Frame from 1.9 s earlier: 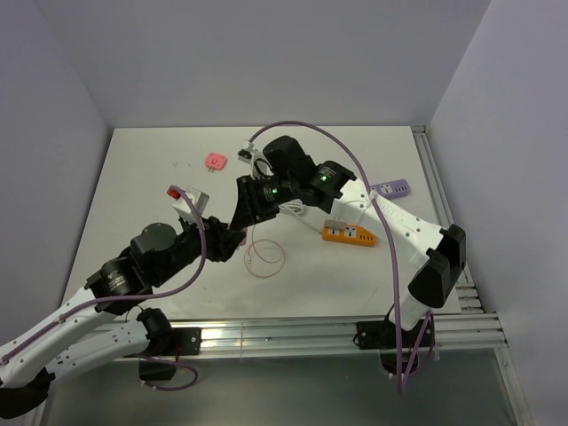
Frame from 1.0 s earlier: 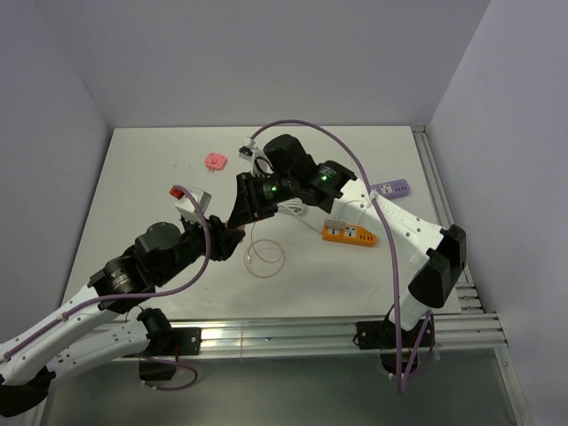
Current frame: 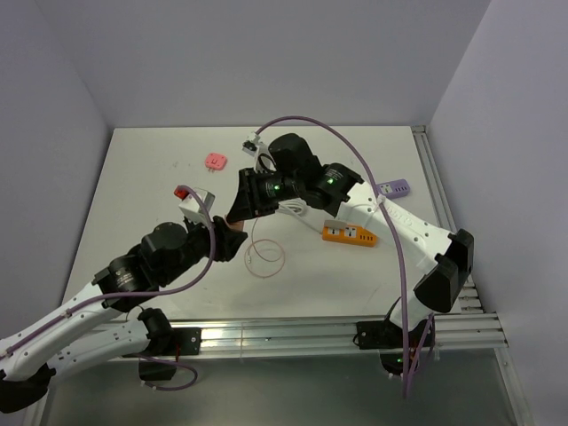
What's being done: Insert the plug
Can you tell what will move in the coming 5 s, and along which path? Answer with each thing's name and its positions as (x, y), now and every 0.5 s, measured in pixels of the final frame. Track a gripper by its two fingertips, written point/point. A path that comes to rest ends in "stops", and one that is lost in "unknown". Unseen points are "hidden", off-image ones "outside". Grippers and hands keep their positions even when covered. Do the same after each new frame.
pink charger plug with thin cable: (234, 225) (235, 226) (235, 228) (234, 229) (239, 180) (262, 107) (302, 80) (316, 125) (332, 163) (345, 189) (356, 207)
robot's left gripper: (233, 228)/(246, 232) (232, 228)/(245, 233) (231, 230)/(244, 236) (227, 232)/(241, 238) (184, 217)/(214, 220) (196, 224)/(224, 228) (225, 231)/(251, 235) (253, 232)/(279, 235) (260, 233)/(282, 229) (279, 231)/(299, 223) (285, 231)/(304, 221)
robot's right gripper: (228, 218)/(235, 216) (229, 221)/(235, 219) (229, 223)/(235, 221) (226, 226)/(232, 224) (235, 184)/(242, 181) (260, 101)/(268, 96) (300, 78)/(309, 72) (311, 131)/(319, 127) (328, 160)/(336, 155) (346, 191)/(353, 185) (349, 207)/(356, 201)

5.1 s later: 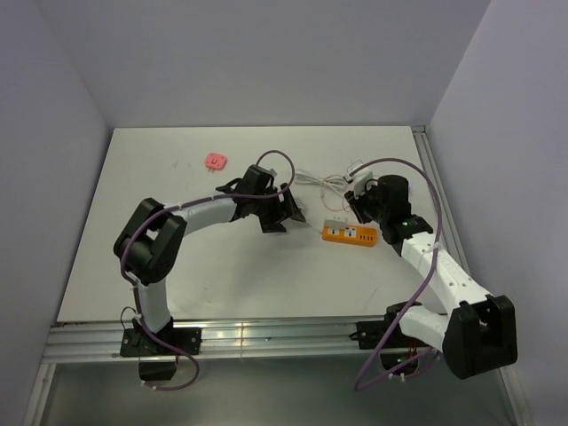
pink charger plug with thin cable: (358, 209) (359, 201) (358, 202) (353, 202) (341, 211) (335, 216) (330, 218) (328, 219) (328, 220) (330, 216) (331, 216)
orange power strip: (350, 234) (350, 234) (348, 235) (339, 236) (331, 235) (324, 234) stops
bundled white cord of the orange strip: (278, 206) (278, 206) (278, 206) (276, 204) (272, 199) (267, 196) stops
robot's left gripper: (286, 230)/(304, 220) (289, 227)/(304, 218) (298, 221)/(307, 216) (298, 218)/(298, 218) (288, 213)/(288, 213) (282, 211)/(282, 211) stops
robot's right gripper: (350, 205)/(357, 199) (354, 193)/(361, 188) (353, 193)/(360, 188) (347, 198)/(354, 192) (334, 211)/(340, 205) (329, 217)/(335, 211) (324, 222)/(329, 215) (322, 221)/(326, 214) (322, 223)/(325, 216) (324, 220)/(327, 213) (332, 215)/(336, 208)

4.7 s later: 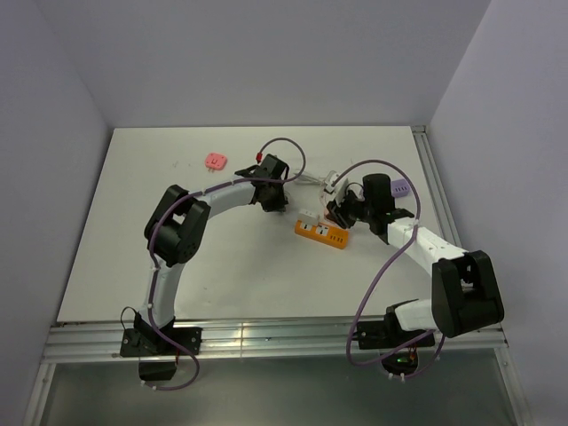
robot's right gripper: (327, 215)/(331, 208) (332, 218)/(336, 212) (327, 218)/(331, 212) (323, 222)/(327, 215) stops

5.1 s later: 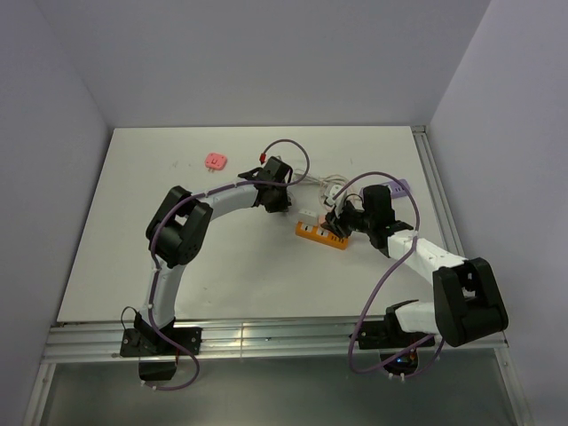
orange power strip: (322, 234) (322, 234) (323, 236) (321, 238) (319, 240) (319, 241) (317, 241) (315, 240) (317, 241) (315, 241) (312, 243)

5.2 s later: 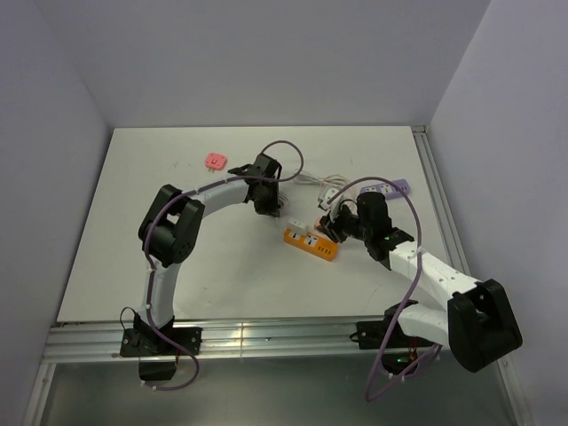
pink charger plug with thin cable: (321, 224) (316, 233) (314, 233) (315, 230) (314, 227) (312, 233) (310, 238) (307, 242) (302, 243) (297, 243) (293, 242)
orange power strip: (311, 244) (311, 246) (311, 246) (312, 247) (310, 248) (304, 250) (297, 253) (292, 255) stops
robot's left gripper: (278, 215)/(278, 215) (280, 215)/(281, 215) (282, 215)/(282, 215) (283, 215)/(283, 215) (282, 216)/(282, 216) (273, 219)/(273, 219) (266, 220)/(266, 220) stops
robot's right gripper: (317, 227)/(322, 219) (312, 237)/(316, 229) (311, 237)/(314, 229) (313, 234)/(317, 226) (309, 227)/(314, 222) (313, 231)/(320, 228) (313, 232)/(320, 230) (303, 238)/(310, 235) (296, 240)/(302, 236) (290, 240)/(296, 235) (287, 243)/(293, 237)

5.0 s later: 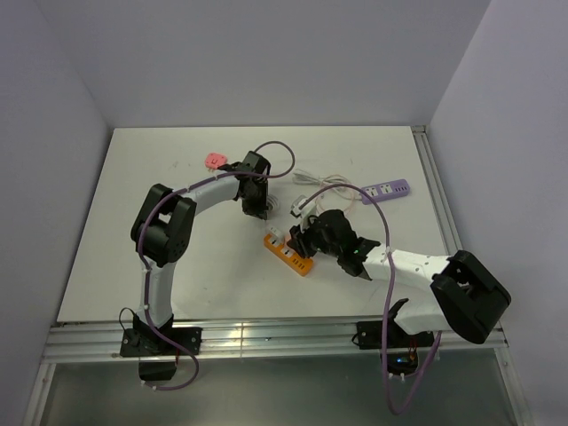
pink charger plug with thin cable: (293, 241) (282, 245) (273, 248) (267, 251) (268, 252) (265, 252) (259, 252) (253, 249) (257, 256) (263, 257) (272, 256)
orange power strip: (288, 254) (277, 255) (268, 256) (263, 258) (263, 259) (261, 259) (253, 259) (249, 256) (253, 263) (261, 265) (270, 266)
robot's left gripper: (265, 218)/(266, 218) (265, 216)/(265, 216) (264, 217)/(264, 217) (250, 210)/(270, 206) (223, 207)/(223, 207) (237, 265)/(237, 265) (247, 267)/(247, 267) (245, 268)/(245, 268) (243, 264)/(243, 264) (241, 260)/(241, 260) (239, 261)/(239, 261)
robot's right gripper: (287, 243)/(293, 237) (278, 244)/(284, 239) (266, 248)/(273, 243) (262, 251)/(270, 248) (261, 251)/(269, 248) (258, 252)/(266, 248) (253, 253)/(261, 249) (249, 252)/(257, 248) (251, 258)/(261, 254) (269, 276)/(293, 263) (268, 235)/(294, 225)

